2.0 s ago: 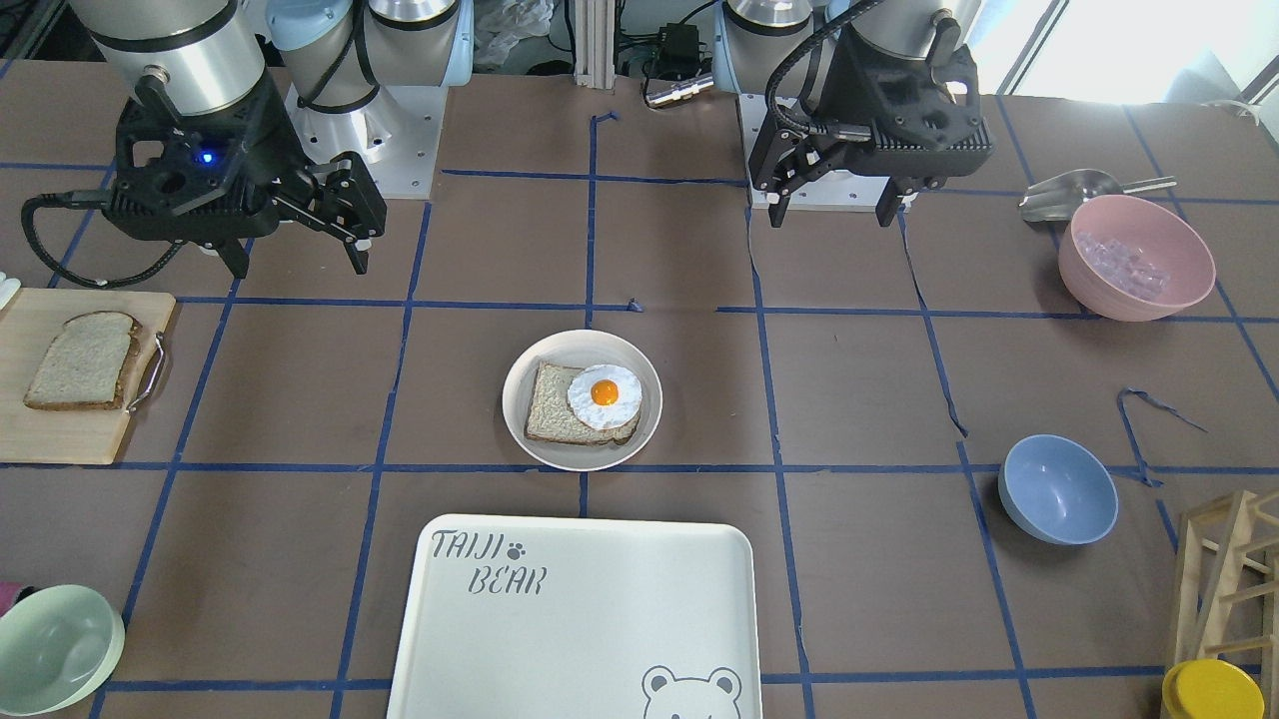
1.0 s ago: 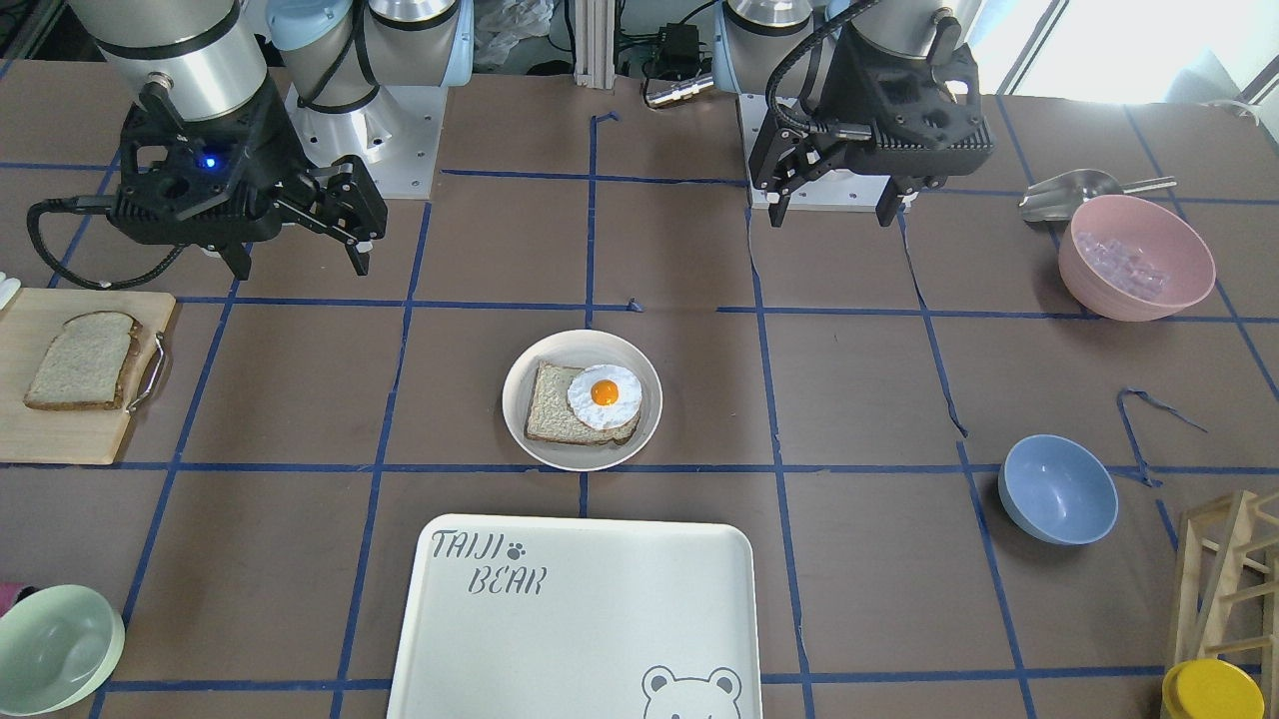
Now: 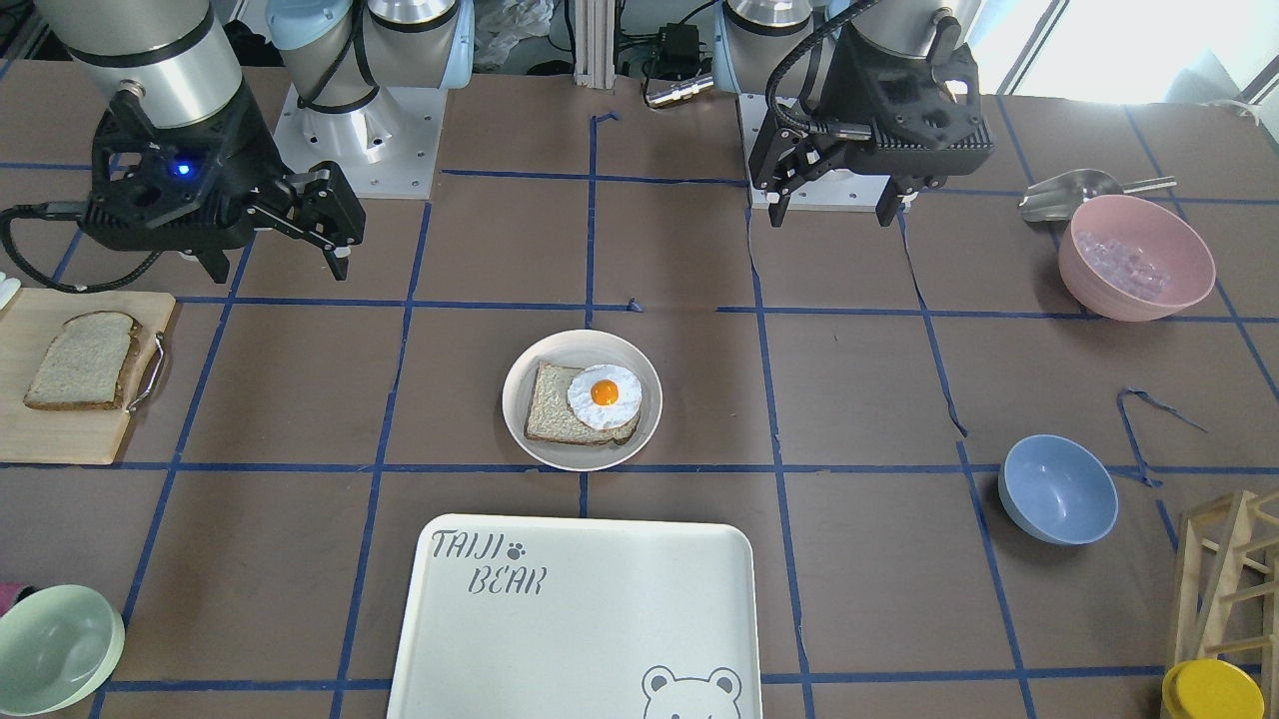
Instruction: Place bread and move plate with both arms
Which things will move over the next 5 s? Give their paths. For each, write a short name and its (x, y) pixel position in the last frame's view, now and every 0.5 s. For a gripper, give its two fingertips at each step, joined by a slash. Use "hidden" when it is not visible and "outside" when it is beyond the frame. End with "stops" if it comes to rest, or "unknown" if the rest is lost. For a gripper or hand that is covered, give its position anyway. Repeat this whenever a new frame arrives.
plain bread slice: (88, 359) (88, 359) (88, 359) (88, 359) (88, 359) (88, 359) (86, 360) (83, 361) (80, 362) (72, 364) (63, 367)
robot's right gripper: (338, 271)/(230, 274) (286, 279)/(180, 276) (245, 284)/(137, 279) (190, 305)/(88, 301) (155, 344)/(66, 337) (163, 365)/(86, 362) (153, 365)/(94, 363) (135, 357)/(98, 355) (127, 356)/(106, 354) (117, 356)/(112, 355) (101, 352)/(96, 352)

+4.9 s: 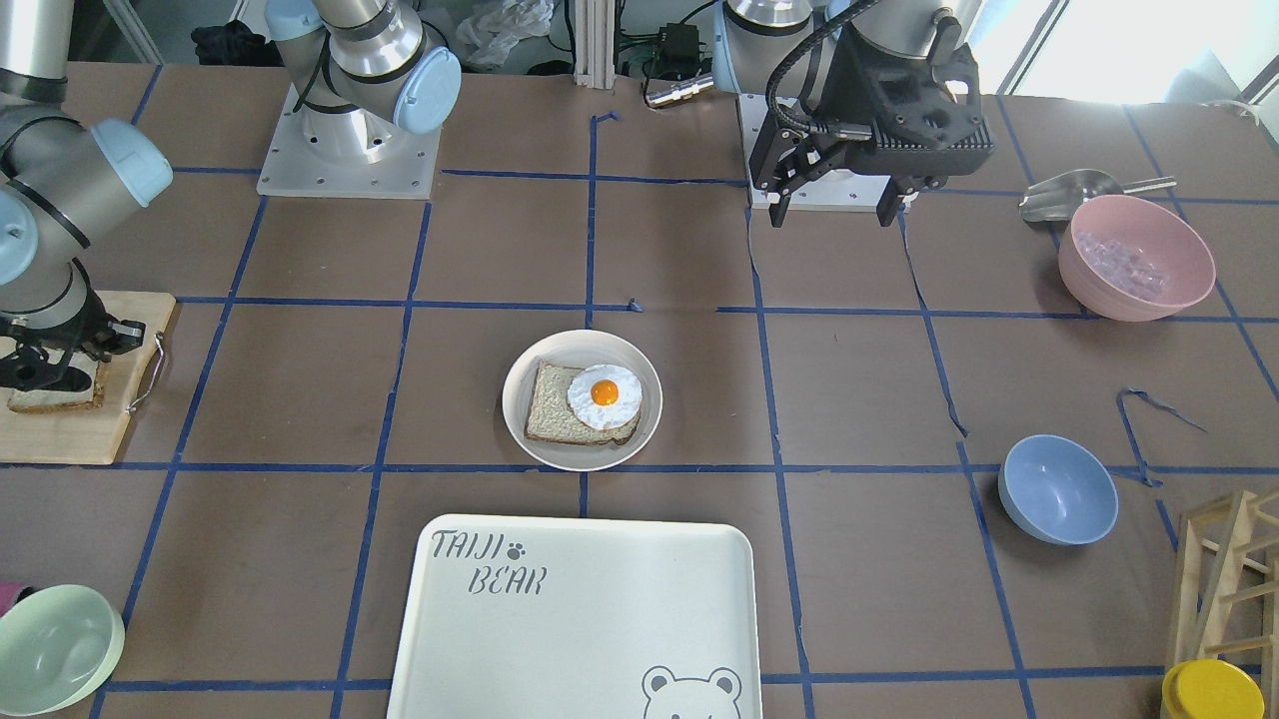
plain bread slice: (66, 365) (50, 374) (33, 383) (155, 385) (336, 384) (518, 384) (556, 390) (562, 398) stops
robot's left gripper: (874, 221)/(776, 223) (874, 221)/(776, 223) (874, 221)/(776, 223) (875, 221)/(776, 223) (875, 222)/(777, 223) (875, 222)/(777, 223) (876, 221)/(777, 223) (876, 221)/(777, 223) (875, 221)/(777, 223) (873, 225)/(775, 227) (824, 279)/(738, 287)
robot's right gripper: (105, 353)/(101, 353) (87, 347)/(83, 346) (75, 348)/(70, 347) (178, 361)/(173, 360) (438, 349)/(434, 349) (578, 345)/(575, 344) (597, 364)/(593, 364) (598, 368)/(594, 367) (616, 379)/(573, 371) (539, 394)/(455, 387) (392, 345)/(285, 350)

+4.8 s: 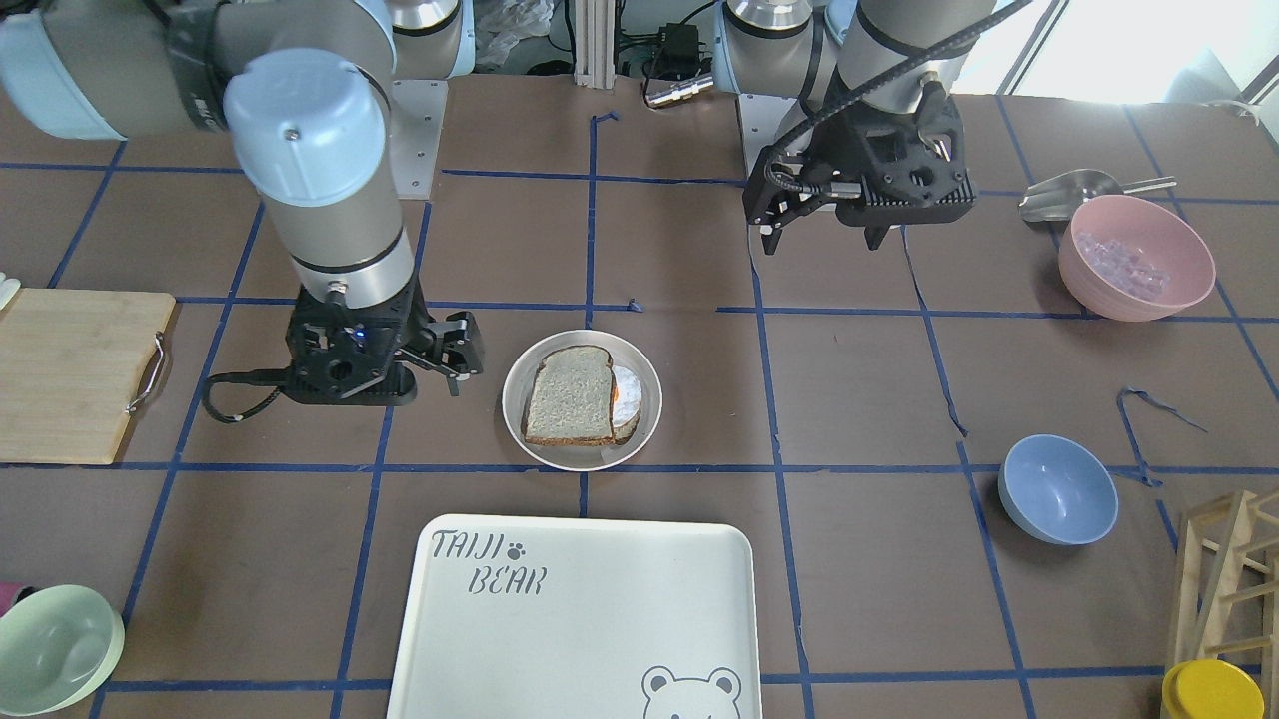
plain bread slice: (572, 395) (572, 395) (572, 395) (573, 395) (589, 392) (592, 399) (594, 409) (595, 425) (595, 440) (592, 523) (588, 610)
round white plate: (582, 399) (582, 399) (582, 399) (582, 399) (585, 399) (583, 407) (582, 418) (584, 436) (585, 454) (581, 539) (576, 628)
bread slice with egg topping: (580, 403) (580, 403) (580, 403) (580, 403) (585, 401) (584, 410) (584, 422) (585, 440) (585, 458) (581, 544) (576, 634)
fried egg: (604, 395) (604, 395) (604, 395) (604, 395) (611, 393) (610, 400) (610, 409) (612, 425) (613, 440) (612, 521) (610, 606)
robot's left gripper: (862, 242)/(768, 247) (776, 325)/(700, 335) (722, 372)/(663, 379) (690, 391)/(640, 395) (670, 400)/(641, 402) (656, 404)/(653, 404) (655, 403)/(652, 404) (654, 398)/(652, 398) (664, 427)/(662, 427) (661, 535)/(658, 535) (663, 606)/(660, 607)
robot's right gripper: (455, 384)/(361, 383) (358, 303)/(243, 312) (331, 293)/(214, 302) stops

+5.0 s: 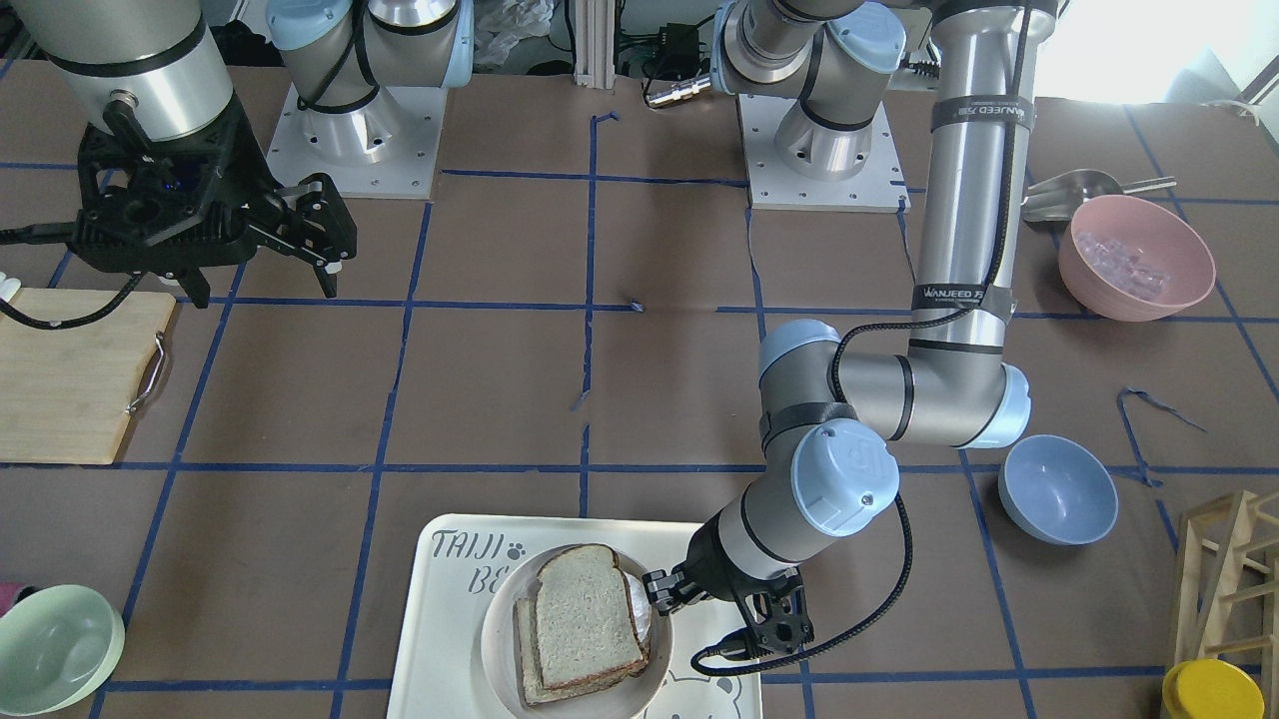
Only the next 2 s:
robot's left gripper: (663, 608)/(660, 608) (683, 600)/(660, 605) (765, 443)/(682, 452) (833, 234)/(740, 233) (866, 216)/(769, 216)

